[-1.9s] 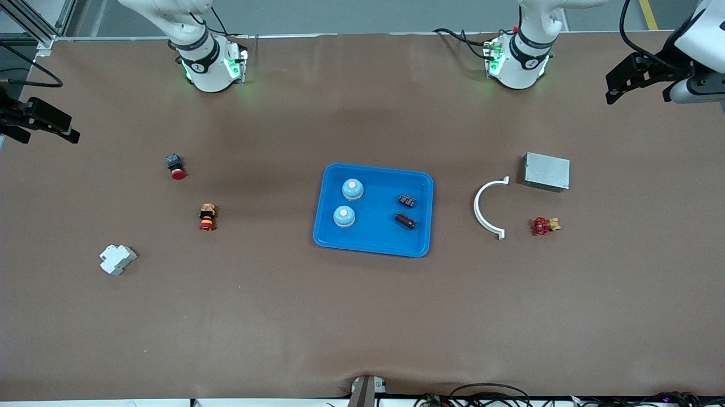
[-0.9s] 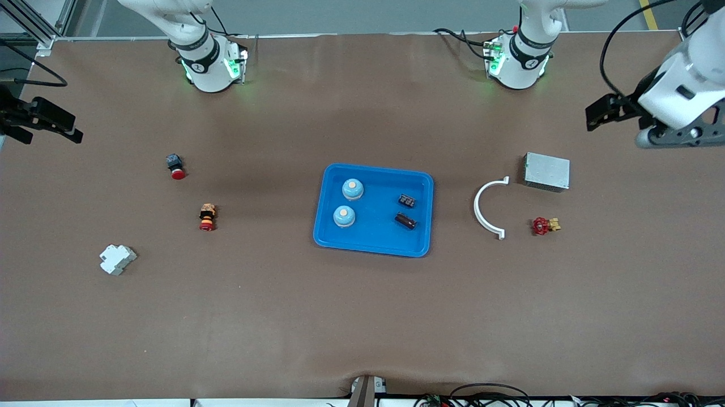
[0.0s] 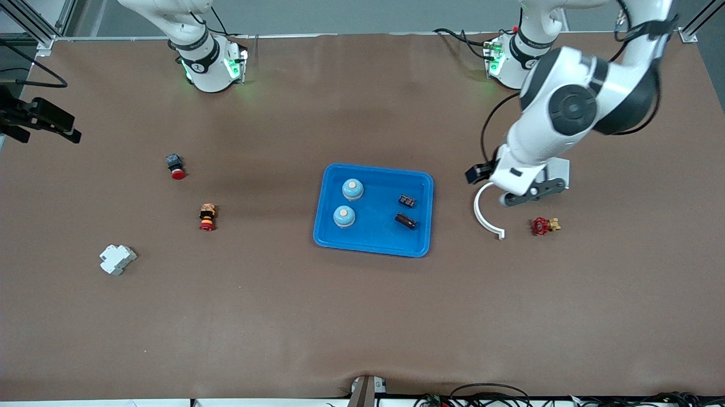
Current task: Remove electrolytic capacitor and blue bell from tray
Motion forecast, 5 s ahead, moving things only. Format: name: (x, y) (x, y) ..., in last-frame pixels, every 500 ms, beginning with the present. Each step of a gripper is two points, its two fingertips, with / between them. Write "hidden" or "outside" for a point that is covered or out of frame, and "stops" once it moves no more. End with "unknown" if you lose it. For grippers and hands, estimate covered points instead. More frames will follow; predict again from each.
black electrolytic capacitor: (407, 201) (407, 201) (407, 201) (407, 201) (407, 201) (407, 202) (416, 210) (479, 218) (503, 215) (508, 211) (512, 208)
robot's left gripper: (473, 181)/(507, 170) (414, 201)/(436, 184) (410, 210)/(428, 191) (392, 209)/(408, 188) (397, 206)/(410, 188) (402, 204)/(409, 194) (415, 207)/(420, 198) (479, 213)/(485, 204) (504, 210)/(510, 201) (507, 211)/(513, 202) (506, 227)/(521, 203)
robot's right gripper: (32, 139)/(80, 139) (115, 129)/(154, 135) (151, 131)/(185, 140) (226, 127)/(256, 139) (286, 135)/(313, 150) (315, 154)/(339, 170) (327, 171)/(350, 188) (336, 178)/(358, 195) (337, 179)/(358, 196) stops

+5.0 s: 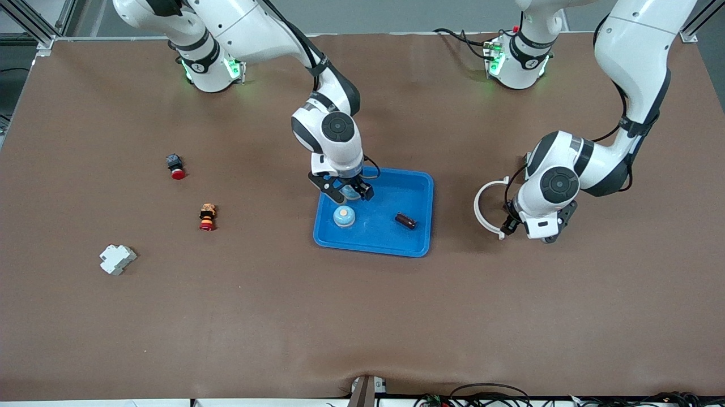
blue bell: (352, 189) (352, 189) (352, 189) (346, 189) (309, 192) (268, 197) (218, 203) (168, 210) (157, 213) (163, 218) (164, 219)
dark brown electrolytic capacitor: (406, 220) (406, 220) (406, 220) (406, 220) (406, 220) (421, 226) (467, 242) (514, 259) (555, 254) (585, 241) (580, 239)
robot's left gripper: (506, 225)/(520, 203) (478, 235)/(492, 207) (424, 233)/(436, 205) (402, 230)/(413, 210) (402, 229)/(409, 217) (405, 228)/(409, 220) (427, 242)/(432, 233) (511, 262)/(516, 253) (553, 255)/(559, 248) (584, 242)/(593, 237) (578, 242)/(588, 240)
robot's right gripper: (343, 179)/(364, 196) (347, 183)/(362, 194) (348, 183)/(362, 193) (347, 179)/(361, 191) (323, 177)/(339, 189) (245, 187)/(266, 196) (179, 192)/(201, 197) (155, 207)/(175, 210) (144, 211)/(162, 214) (151, 215)/(168, 218) (152, 216)/(169, 219)

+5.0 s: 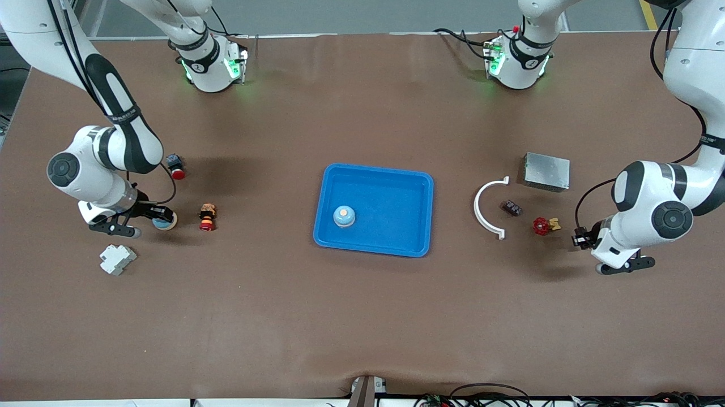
robot's left gripper: (579, 242)/(588, 240) (572, 241)/(582, 240) (565, 246)/(594, 244) (578, 258)/(614, 257) (606, 245)/(651, 242) (616, 201)/(665, 195) (598, 162)/(649, 157) (597, 142)/(645, 137) (594, 132)/(642, 128) (591, 133)/(638, 129) (600, 132)/(648, 130)
robot's right gripper: (152, 216)/(169, 219) (153, 217)/(170, 220) (147, 215)/(173, 220) (152, 207)/(181, 212) (214, 184)/(243, 196) (279, 170)/(305, 187) (330, 180)/(353, 200) (337, 196)/(359, 215) (335, 202)/(356, 221) (335, 206)/(356, 225) (338, 211)/(353, 224)

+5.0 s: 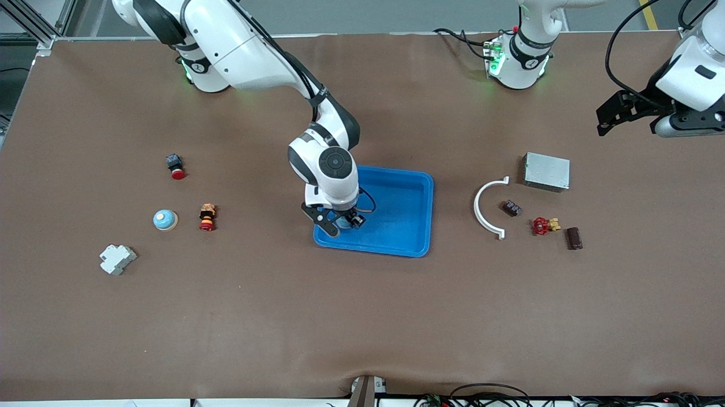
blue bell: (344, 216) (344, 221) (302, 236) (259, 251) (200, 262) (164, 266) (152, 265) stops
robot's right gripper: (338, 211)/(353, 224) (339, 214)/(353, 226) (311, 224)/(327, 237) (248, 248)/(268, 258) (188, 261)/(209, 267) (144, 268)/(165, 269) (142, 267)/(162, 267) (138, 263)/(157, 263) (140, 263)/(159, 263) (131, 261)/(160, 262) (125, 262)/(155, 262)

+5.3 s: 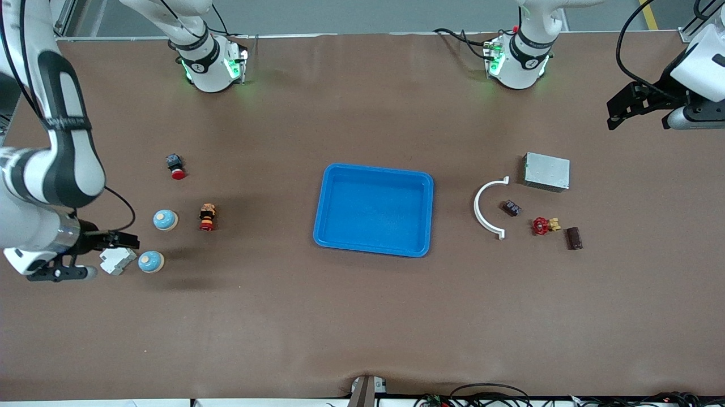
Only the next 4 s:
robot's right gripper: (104, 248)/(137, 246) (79, 209)/(118, 208) (67, 177)/(110, 177) (68, 170)/(112, 170) (68, 161)/(113, 160) (62, 152)/(108, 152) (53, 150)/(99, 150) (46, 147)/(92, 147) (46, 144)/(92, 144)

